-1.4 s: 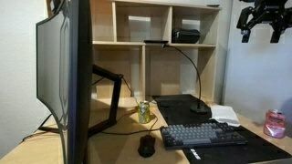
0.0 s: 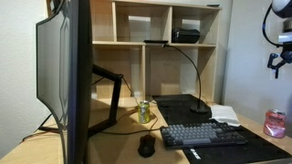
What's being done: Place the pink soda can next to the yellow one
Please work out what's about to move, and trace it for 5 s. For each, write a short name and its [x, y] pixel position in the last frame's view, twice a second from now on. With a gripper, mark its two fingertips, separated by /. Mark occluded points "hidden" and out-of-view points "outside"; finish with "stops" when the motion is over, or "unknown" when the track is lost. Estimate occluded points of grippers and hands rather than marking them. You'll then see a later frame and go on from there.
pink soda can: [275, 123] [275, 123] [275, 123] [275, 123] [275, 123] [275, 123] [274, 123] [259, 101] [249, 91] [222, 76] [206, 70]
gripper: outside/[278, 78] outside/[281, 96] outside/[281, 97] outside/[271, 100] [288, 117]/[266, 106] [286, 120]/[266, 109] [283, 123]/[267, 114] [269, 104]/[254, 97] [263, 88]/[247, 81] [227, 74]/[213, 67] [219, 71]/[205, 63]

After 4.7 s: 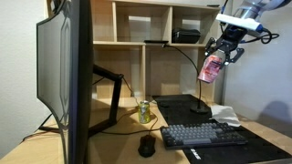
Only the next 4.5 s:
pink soda can: [210, 69] [195, 66] [156, 57] [149, 79] [143, 99] [141, 111] [136, 114] [135, 114] [133, 115] [131, 115]
gripper: [220, 69]/[206, 62] [204, 66]/[191, 58] [170, 53]/[156, 42] [157, 82]/[140, 73] [151, 93]/[135, 86] [148, 109]/[133, 104] [141, 109]/[128, 103] [138, 112]/[126, 106] [135, 114]/[124, 108] [135, 113]/[124, 108]

